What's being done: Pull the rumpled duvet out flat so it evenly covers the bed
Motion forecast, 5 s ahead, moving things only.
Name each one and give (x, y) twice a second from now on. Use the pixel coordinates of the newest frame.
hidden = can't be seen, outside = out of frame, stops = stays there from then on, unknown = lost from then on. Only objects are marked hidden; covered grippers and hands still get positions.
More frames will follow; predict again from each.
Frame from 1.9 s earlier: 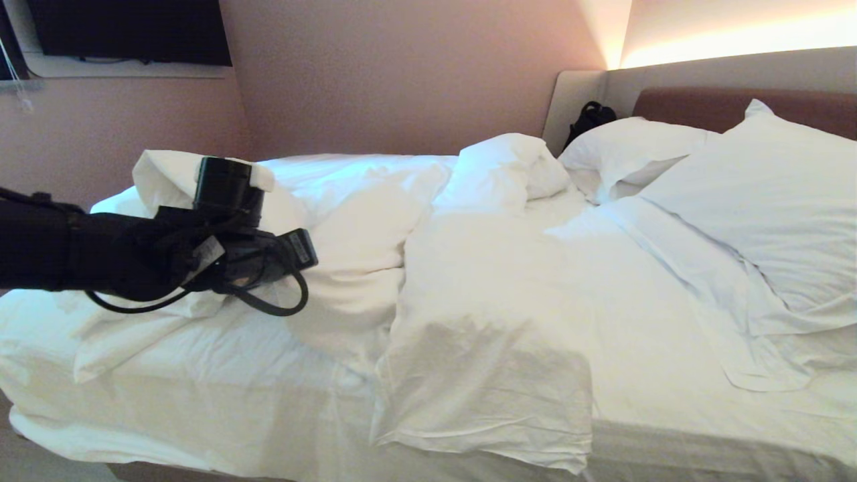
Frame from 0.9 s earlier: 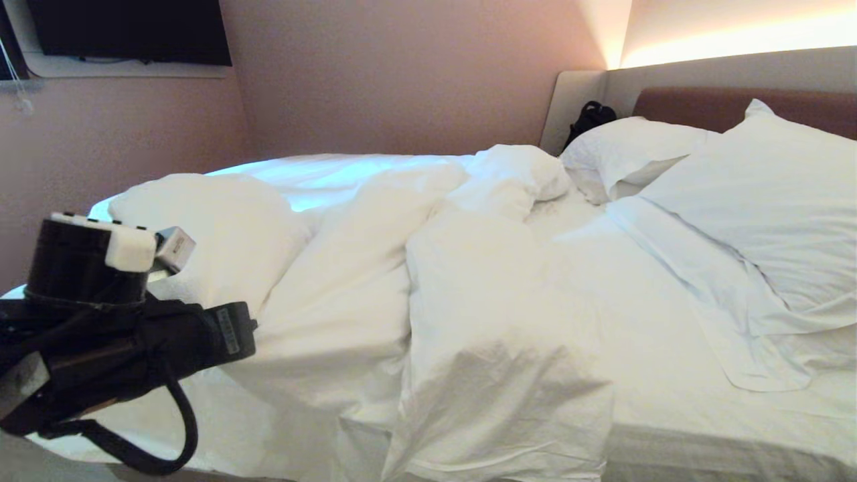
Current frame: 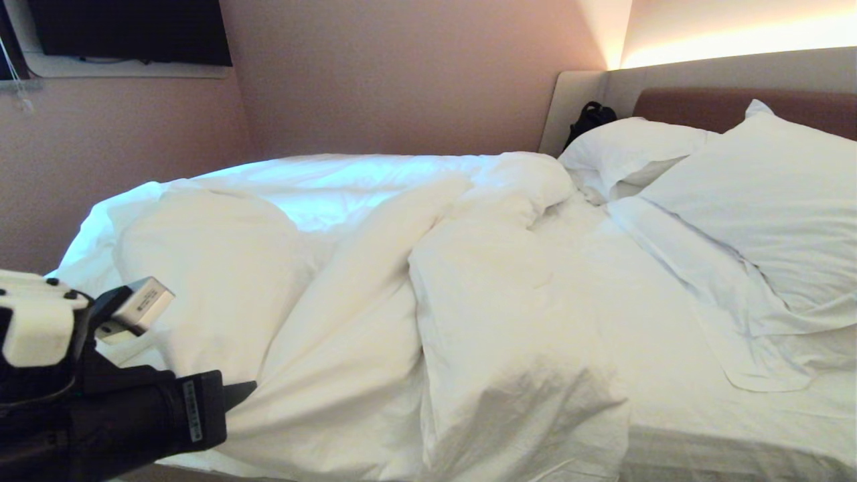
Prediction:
robot's left gripper: (236, 401) (222, 423) (220, 429) (230, 425) (191, 358) (211, 322) (329, 320) (396, 389) (440, 435) (426, 471) (422, 467)

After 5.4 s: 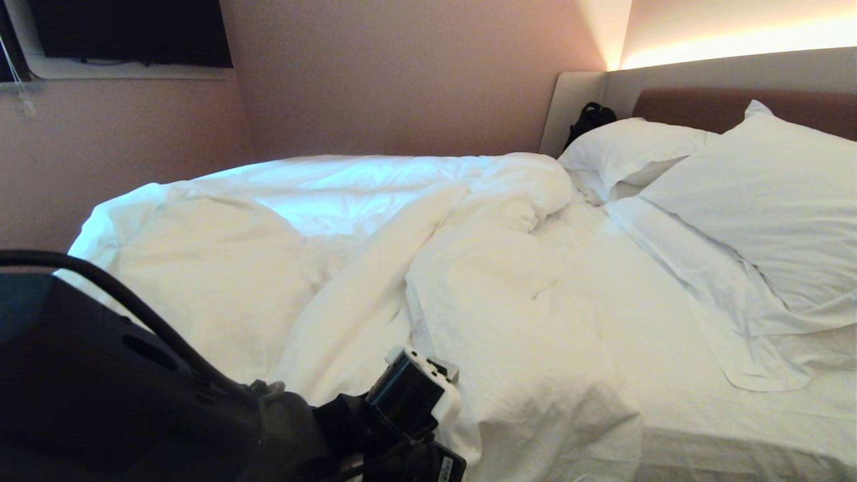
robot's left gripper: (433, 457) (443, 444) (442, 446) (439, 469) (457, 446) (460, 450) (475, 434) (477, 432) (479, 416) (478, 391) (477, 388)

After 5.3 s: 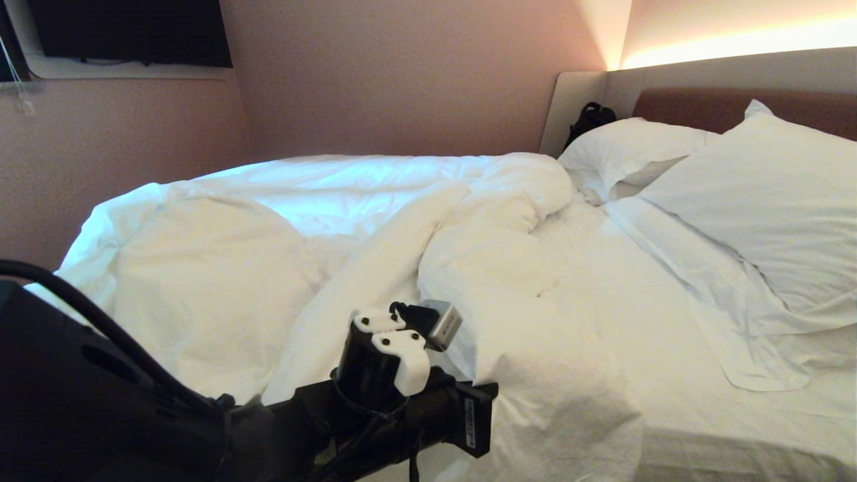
robot's left gripper: (480, 396) (479, 386) (470, 350) (465, 341) (430, 314) (415, 307) (411, 319) (387, 345) (345, 426) (346, 443) (359, 433)

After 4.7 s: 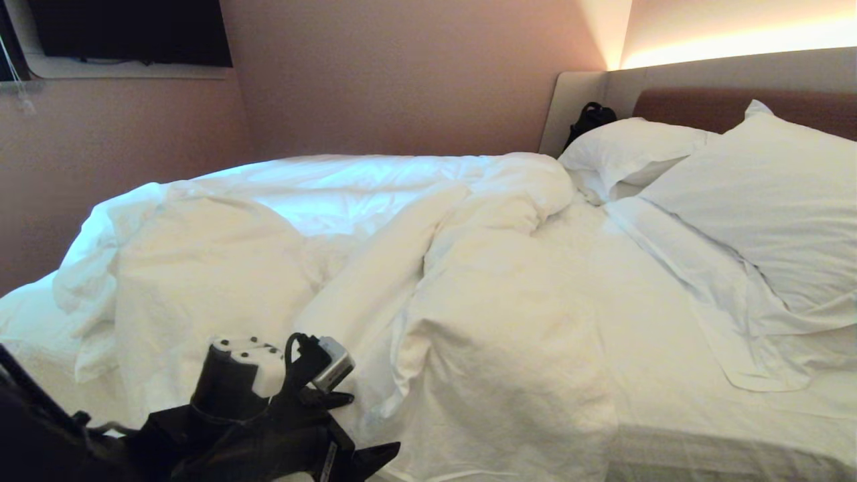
white duvet: (362, 319) (362, 319) (362, 319) (362, 319) (362, 319) (362, 319) (362, 319) (363, 319) (367, 317) (376, 316) (386, 314)
robot's left gripper: (356, 427) (356, 443) (355, 460) (355, 472) (359, 475) (372, 442) (414, 383) (469, 309) (558, 248) (638, 175) (717, 200)

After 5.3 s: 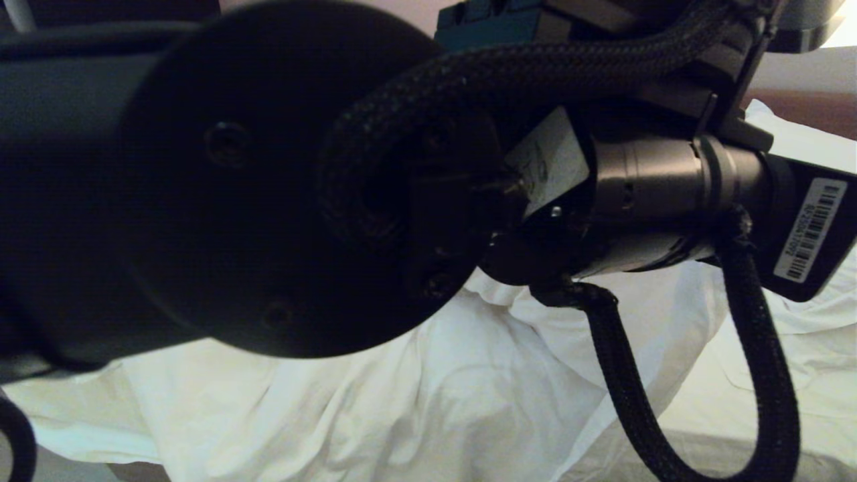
robot's left gripper: (752, 200) (760, 199) (730, 186) (722, 181) (714, 173) (718, 161) (711, 119) (718, 112) (731, 106) (783, 103) (818, 93)
robot's right gripper: outside (783, 467) (793, 420) (834, 378) (830, 465) (831, 480) (770, 443) (715, 418) (672, 414) (630, 406) (625, 395)

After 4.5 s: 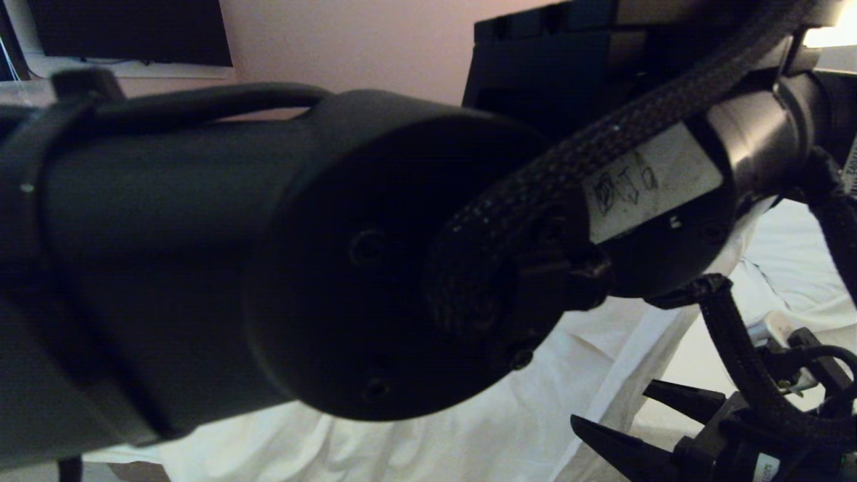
white duvet: (399, 307) (403, 307) (406, 307) (409, 307) (415, 307) (427, 307) (445, 311) (437, 321) (428, 332) (422, 331) (416, 331)
robot's left gripper: (787, 104) (818, 92) (829, 57) (841, 51) (833, 34) (762, 53) (617, 110) (553, 214) (508, 323) (520, 356) (483, 330)
robot's right gripper: (630, 404) (625, 396) (621, 408) (622, 400) (647, 383) (755, 355) outside outside stops

